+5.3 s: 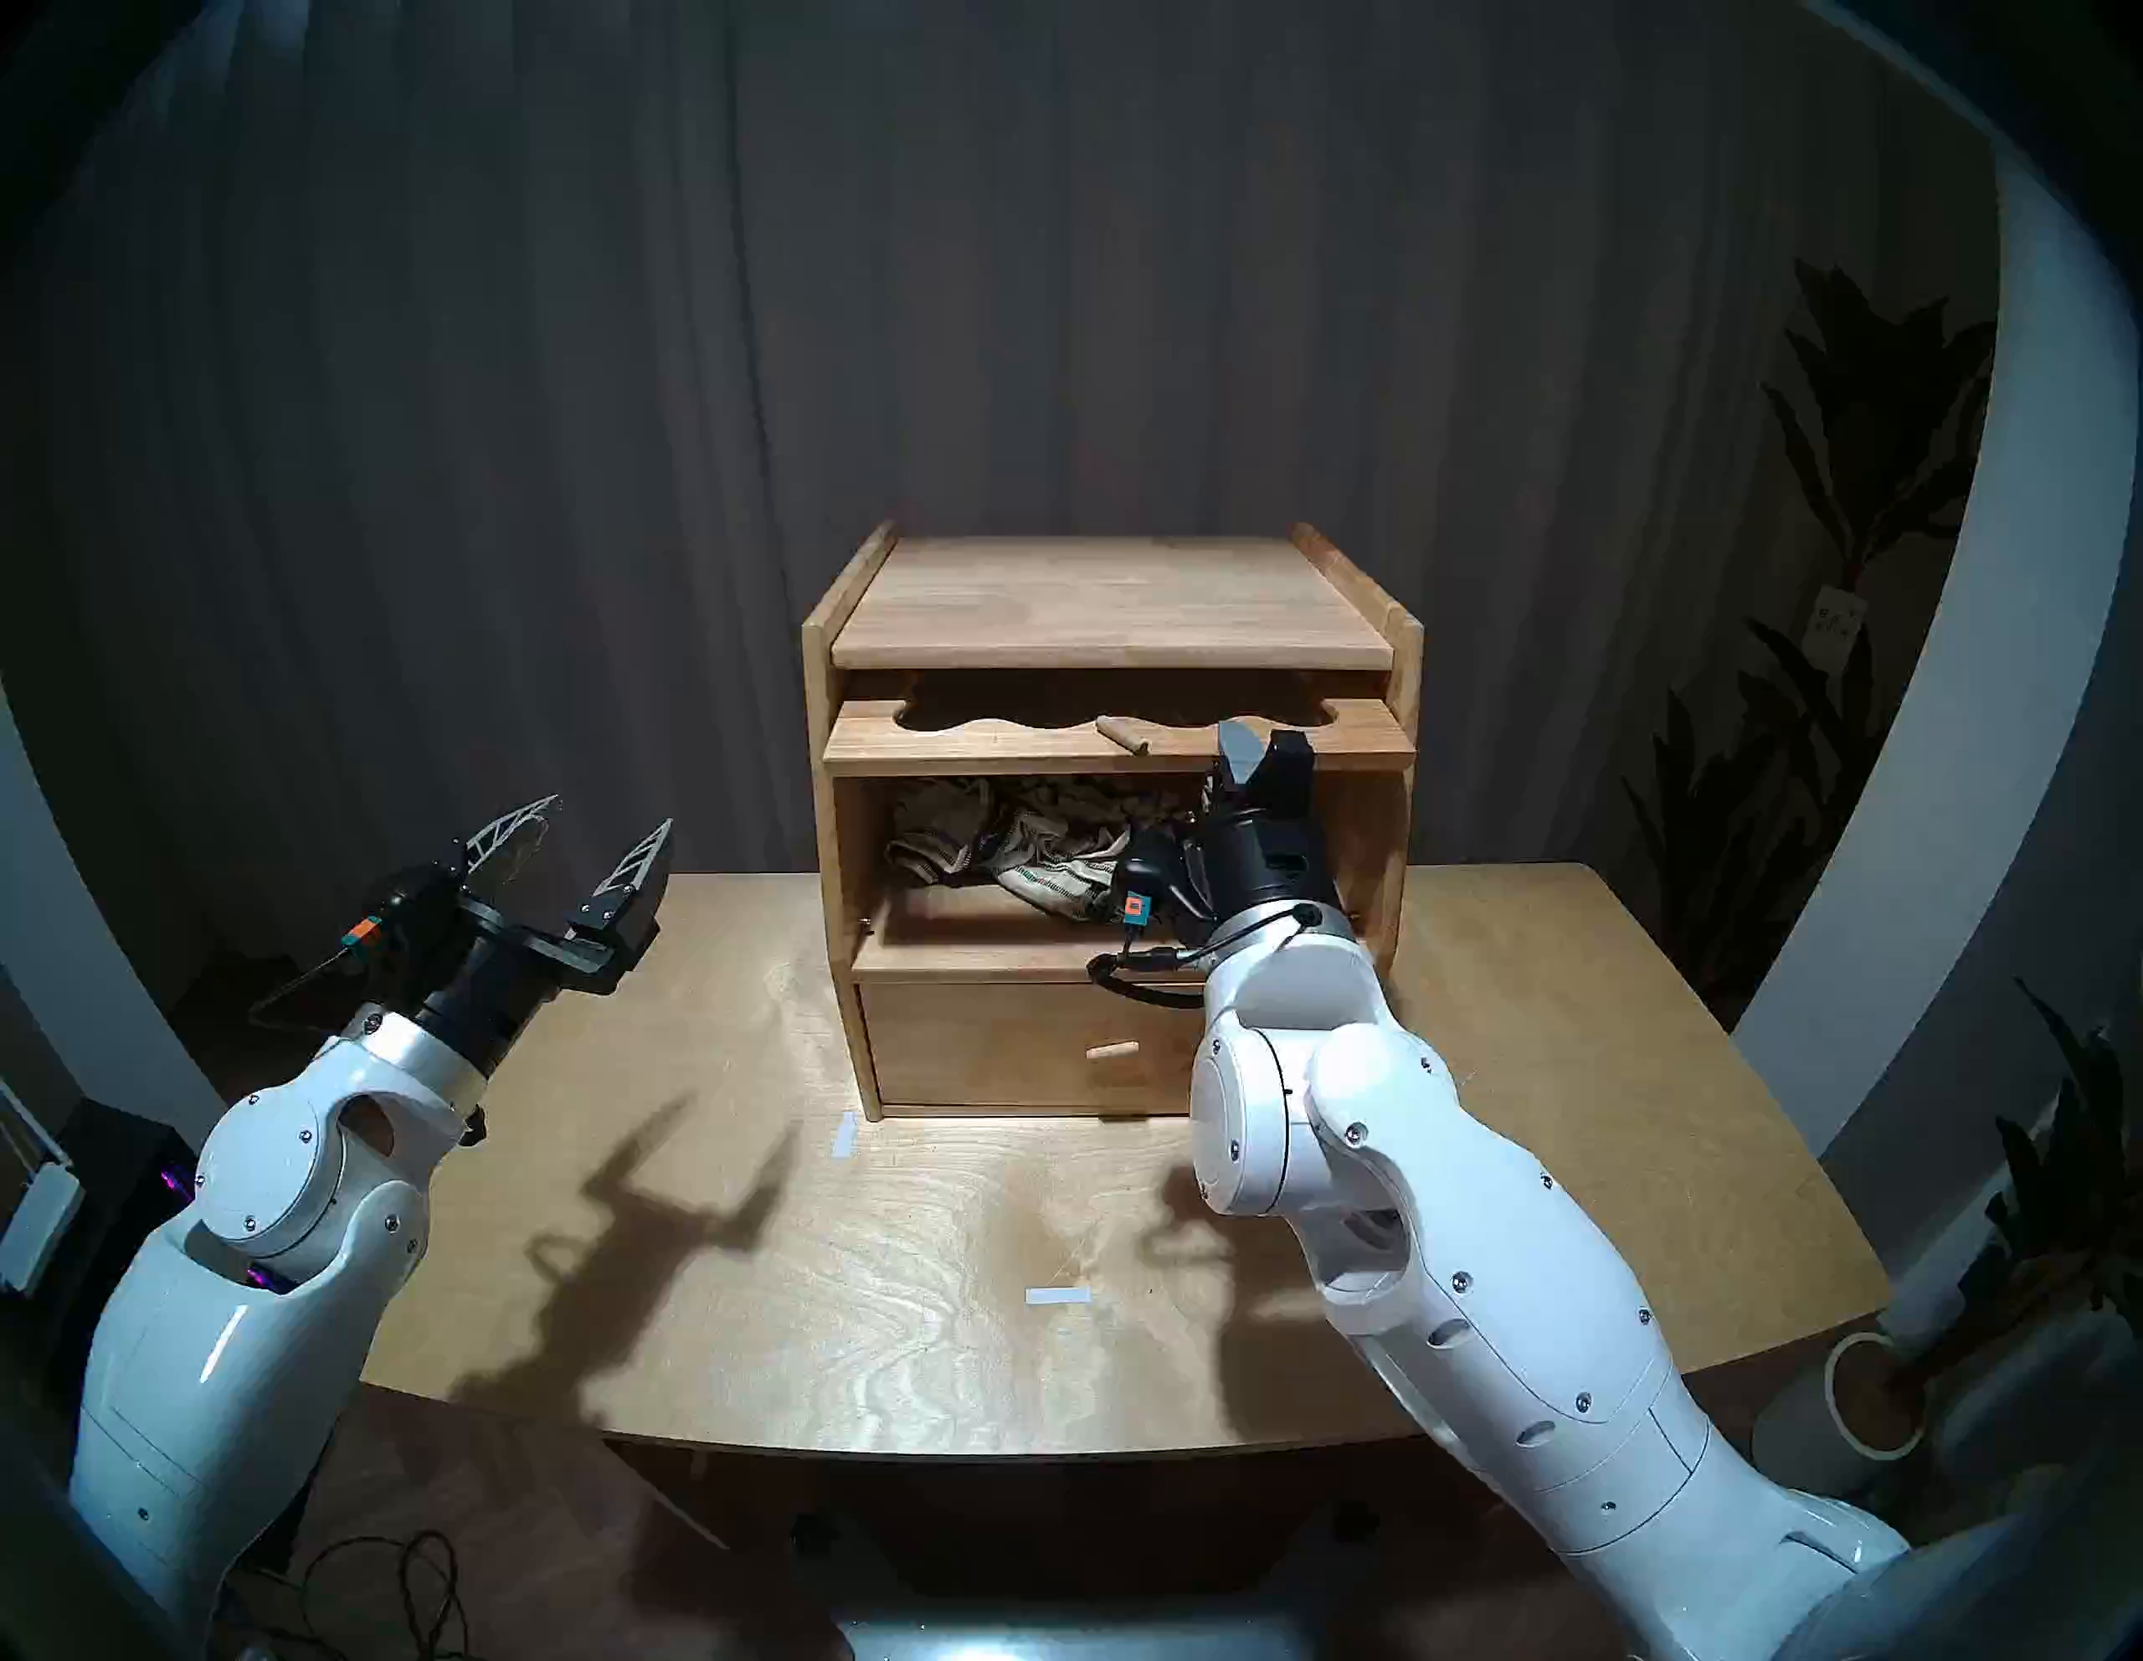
wooden cabinet door with wavy window: (1115, 700) (1112, 711) (1113, 725) (1115, 744) (1115, 764) (1120, 778) (1114, 804) stops
robot's right gripper: (1223, 724)/(1219, 736) (1217, 736)/(1213, 748) (1228, 763)/(1224, 773) (1229, 792)/(1226, 801) (1232, 828)/(1228, 837) (1244, 847)/(1240, 856) (1213, 847)/(1170, 940) (1183, 921)/(1111, 1019) (1345, 775)/(1229, 858) (1584, 716)/(1447, 776) (1775, 716)/(1629, 753)

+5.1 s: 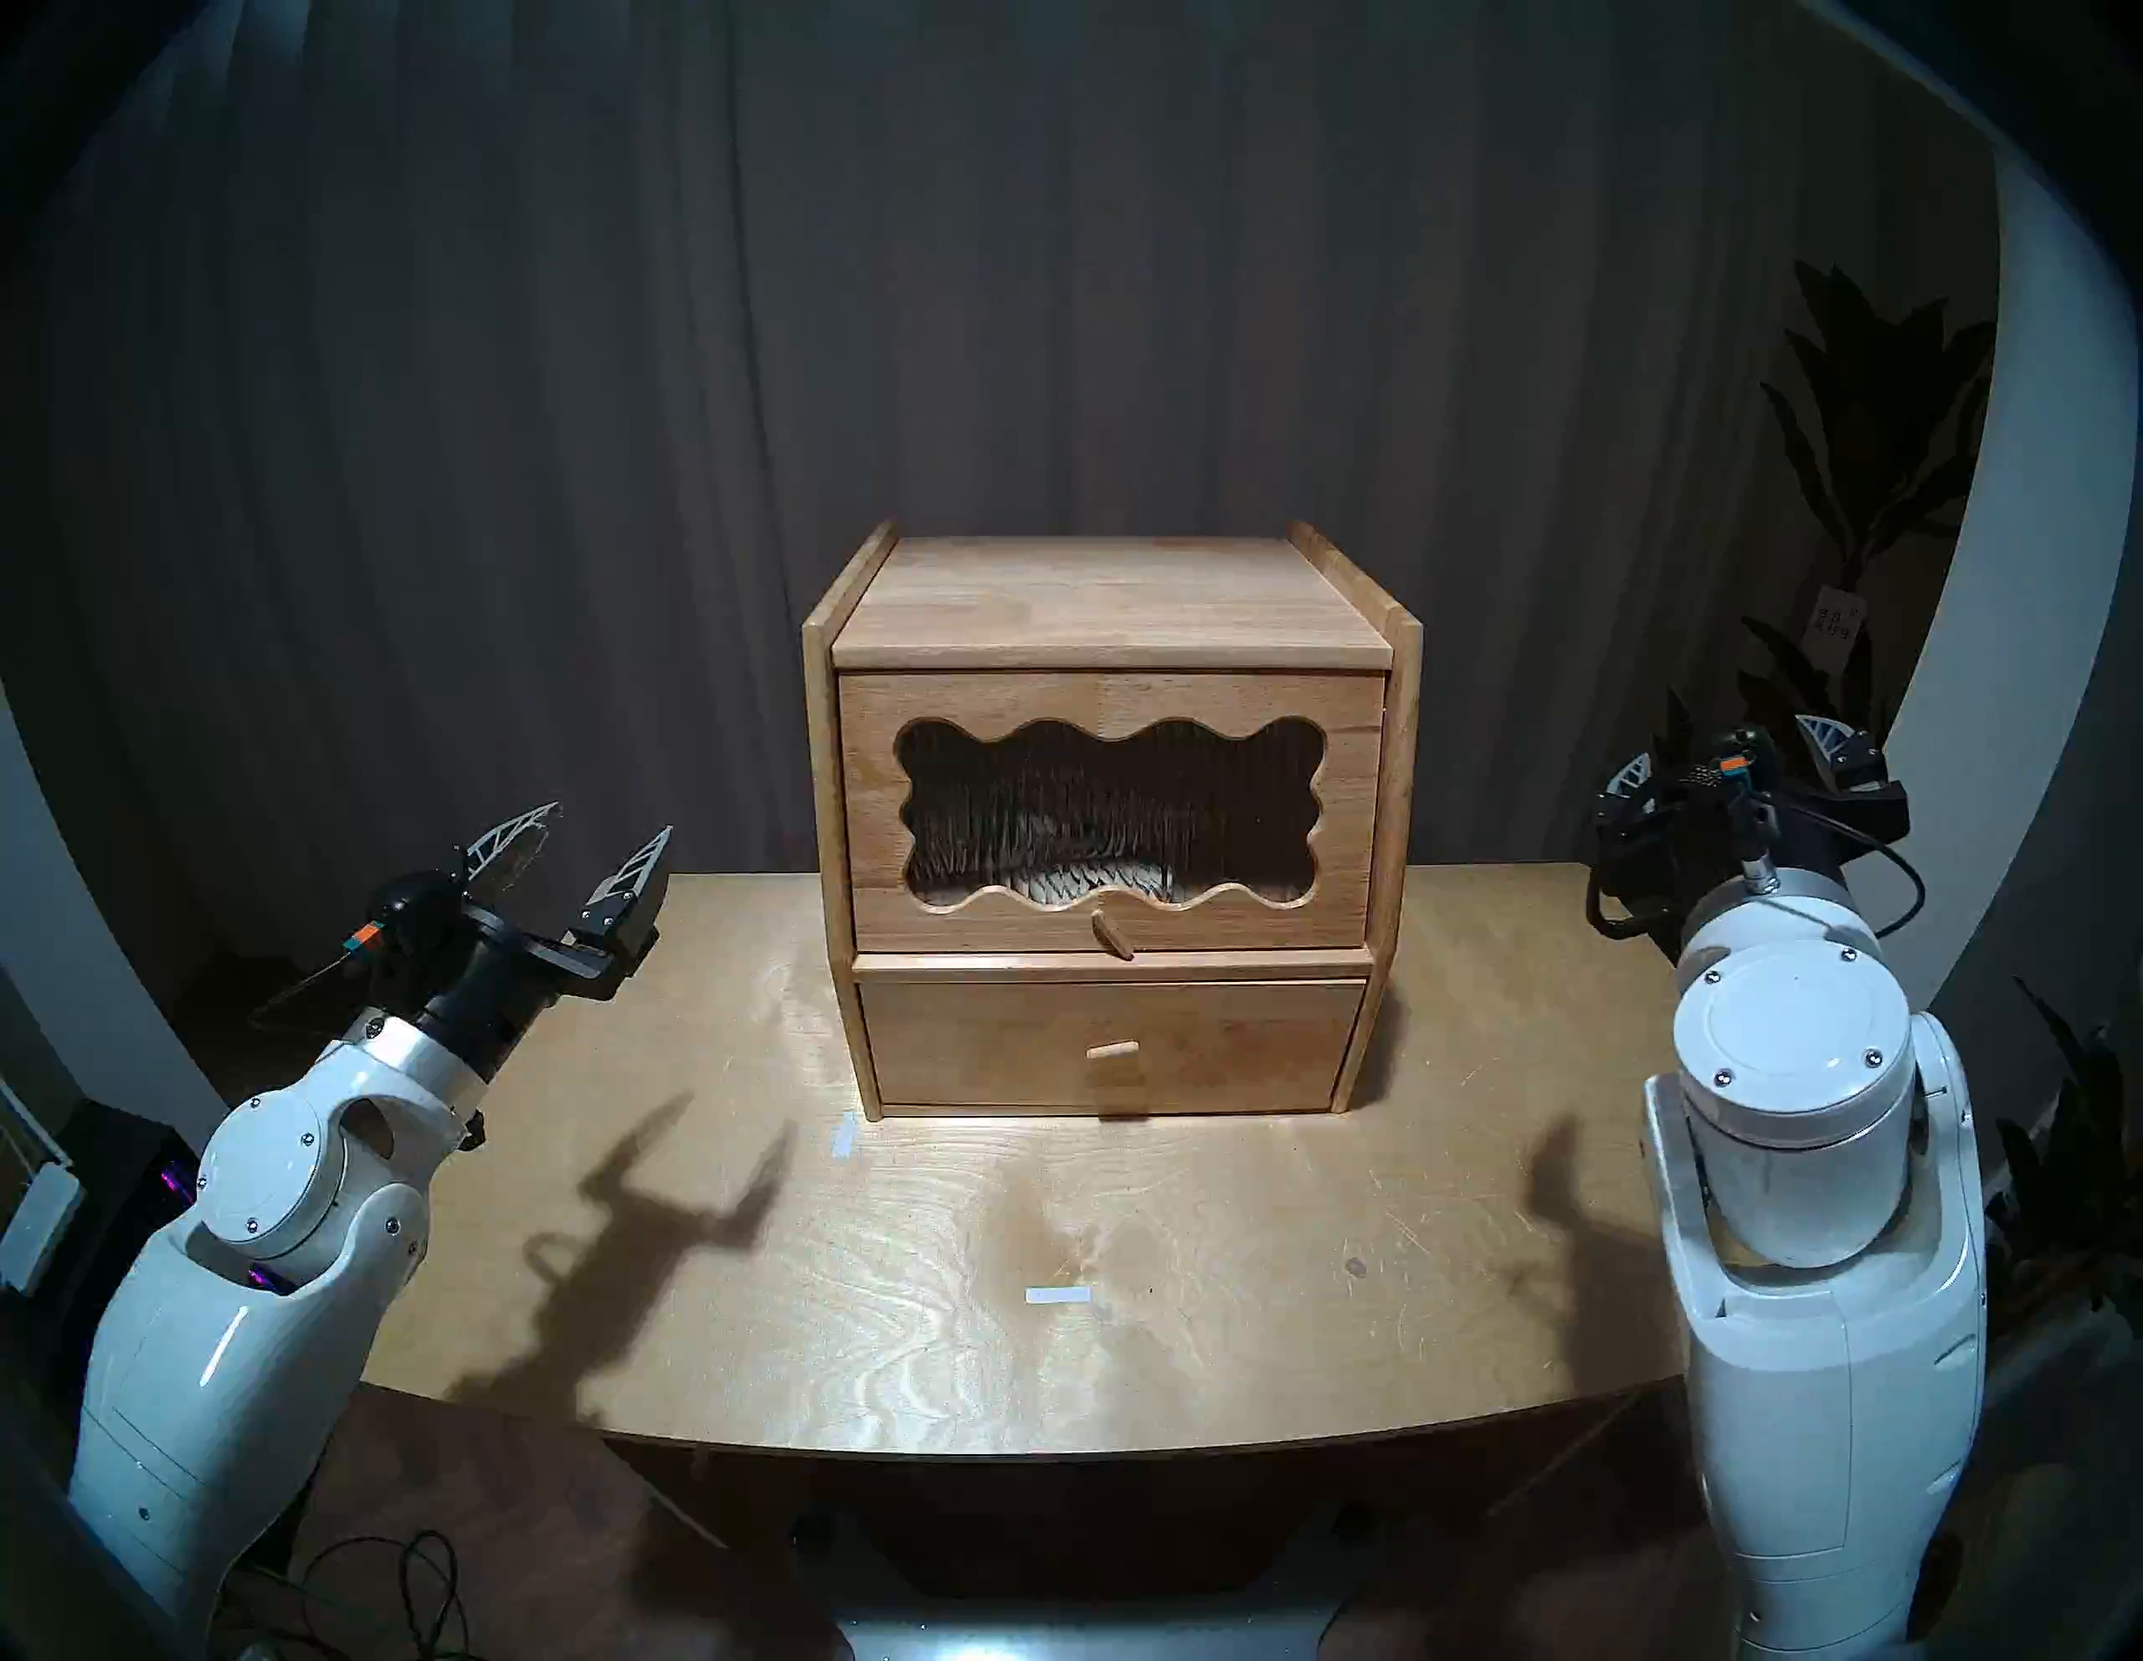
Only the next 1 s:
robot's right gripper: (1804, 726)/(1659, 759) (1872, 848)/(1748, 864) (1852, 867)/(1741, 873)

